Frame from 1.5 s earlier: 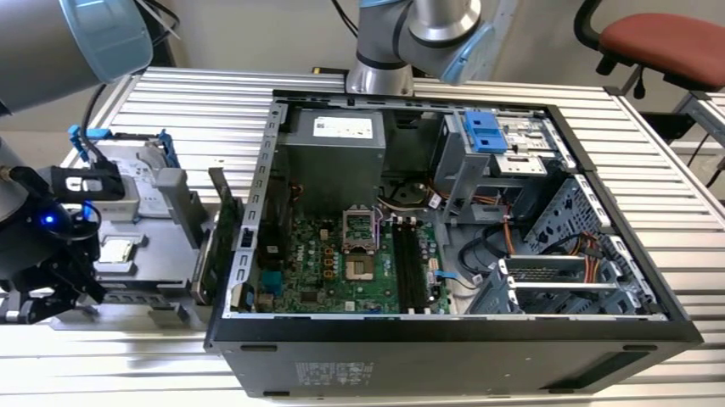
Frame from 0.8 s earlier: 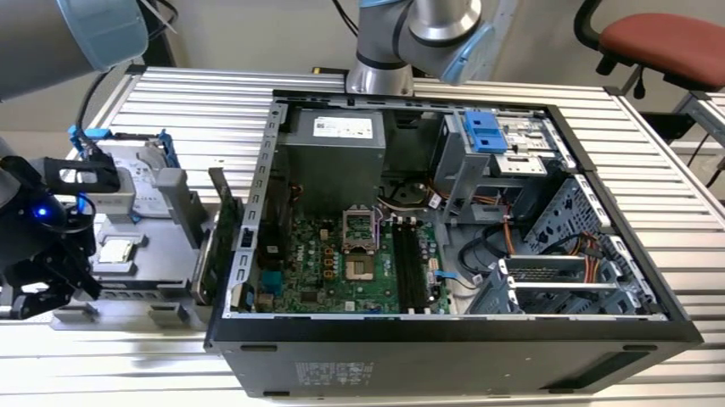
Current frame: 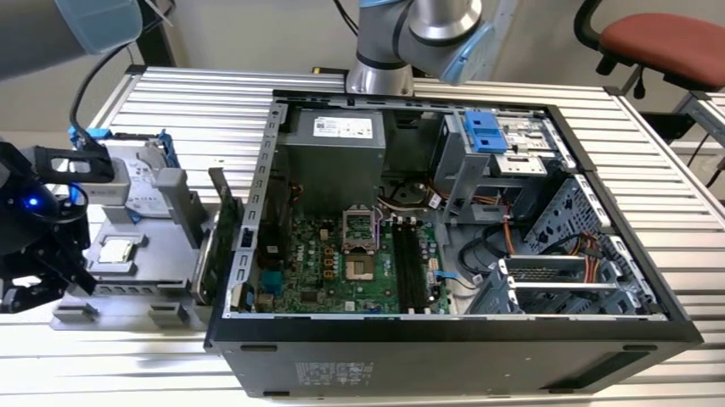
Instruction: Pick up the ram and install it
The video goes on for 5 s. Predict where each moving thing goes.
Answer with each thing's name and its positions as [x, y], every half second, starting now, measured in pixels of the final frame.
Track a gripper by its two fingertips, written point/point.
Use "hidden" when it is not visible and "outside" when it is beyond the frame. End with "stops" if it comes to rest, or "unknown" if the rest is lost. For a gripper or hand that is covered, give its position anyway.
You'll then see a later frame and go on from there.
RAM stick: [96, 289] [95, 287] [93, 285] [91, 282] [89, 280] [87, 277] [85, 274] [83, 272] [81, 270] [79, 268] [76, 265]
gripper: [87, 290]/[87, 290] [85, 288]/[85, 288] [82, 286]/[82, 286] [79, 283]/[79, 283] [76, 280]/[76, 280] [73, 277]/[73, 277] [70, 274]/[70, 274] [68, 272]/[68, 272] [66, 270]/[66, 270] [63, 268]/[63, 268] [61, 265]/[61, 265]

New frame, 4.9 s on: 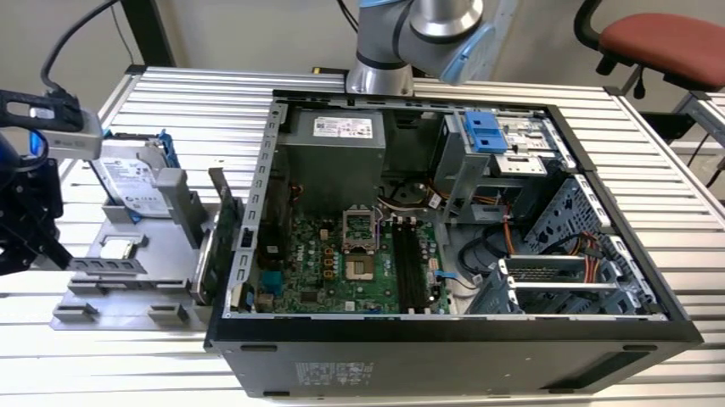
RAM stick: [77, 266] [74, 262] [70, 258] [67, 254] [64, 250] [60, 245] [57, 240] [53, 235] [49, 231] [45, 225] [40, 218]
gripper: [61, 265]/[61, 265] [58, 263]/[58, 263] [55, 260]/[55, 260] [51, 256]/[51, 256] [46, 251]/[46, 251] [41, 246]/[41, 246] [35, 241]/[35, 241] [30, 237]/[30, 237] [26, 232]/[26, 232] [21, 226]/[21, 226] [15, 219]/[15, 219]

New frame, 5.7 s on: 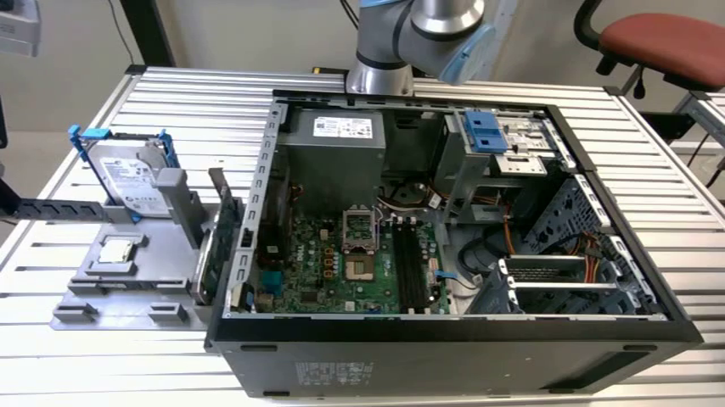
RAM stick: [33, 209] [32, 208] [33, 207] [36, 206] [42, 204] [48, 202] [58, 202] [69, 202] [82, 202] [94, 202] [105, 202]
gripper: [8, 211]/[8, 211] [8, 210]/[8, 210] [9, 210]/[9, 210] [12, 208]/[12, 208] [16, 206]/[16, 206] [24, 205]/[24, 205] [35, 205]/[35, 205] [49, 205]/[49, 205] [63, 205]/[63, 205] [76, 205]/[76, 205] [88, 205]/[88, 205]

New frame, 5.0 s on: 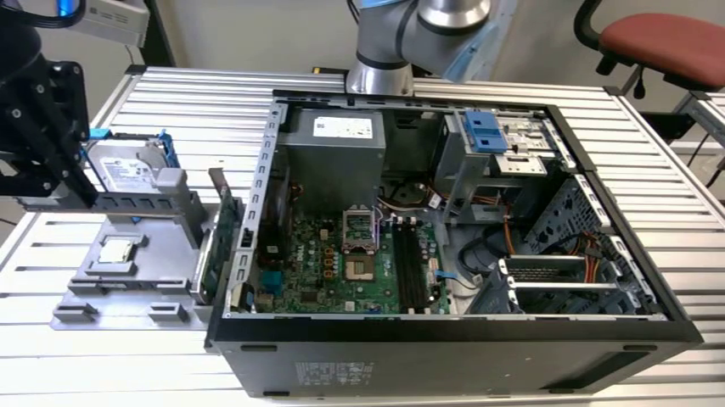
RAM stick: [105, 202] [117, 203] [127, 204] [137, 204] [147, 204] [157, 204] [167, 205] [176, 205] [184, 205] [193, 205] [202, 205]
gripper: [88, 205]/[88, 205] [100, 205]/[100, 205] [111, 205]/[111, 205] [122, 205]/[122, 205] [133, 205]/[133, 205] [143, 205]/[143, 205] [154, 205]/[154, 205] [163, 205]/[163, 205] [172, 205]/[172, 205] [180, 205]/[180, 205] [188, 205]/[188, 205]

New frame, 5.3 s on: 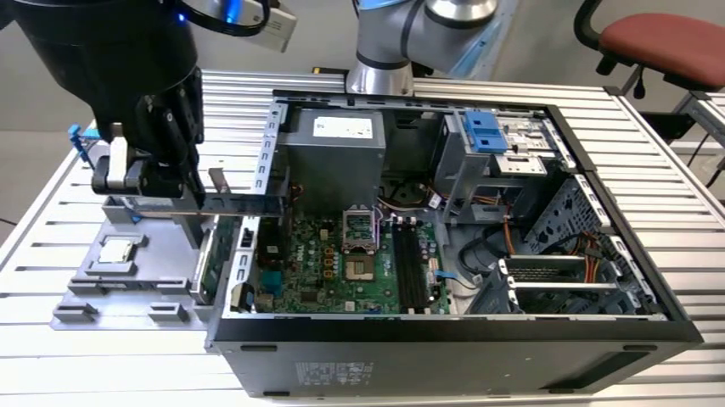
RAM stick: [208, 205] [222, 205] [236, 205] [249, 205] [263, 205] [274, 205] [284, 205] [296, 205] [310, 205] [324, 204] [338, 204]
gripper: [197, 205]/[197, 205] [211, 205]/[211, 205] [225, 205]/[225, 205] [239, 205]/[239, 205] [251, 205]/[251, 205] [263, 205]/[263, 205] [275, 205]/[275, 205] [286, 205]/[286, 205] [300, 205]/[300, 205] [315, 205]/[315, 205] [330, 205]/[330, 205]

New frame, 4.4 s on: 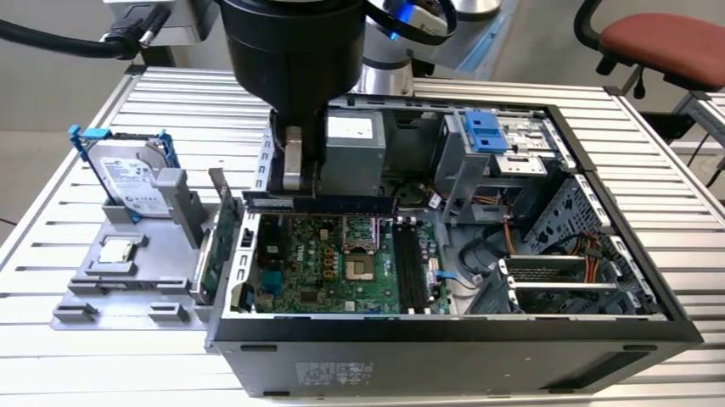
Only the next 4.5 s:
RAM stick: [321, 205] [335, 204] [349, 204] [361, 205] [369, 205] [376, 205] [384, 205] [391, 206] [400, 206] [409, 206]
gripper: [312, 205]/[312, 205] [327, 205]/[327, 205] [340, 205]/[340, 205] [351, 205]/[351, 205] [358, 205]/[358, 205] [365, 205]/[365, 205] [371, 205]/[371, 205] [378, 205]/[378, 205] [388, 205]/[388, 205] [398, 205]/[398, 205]

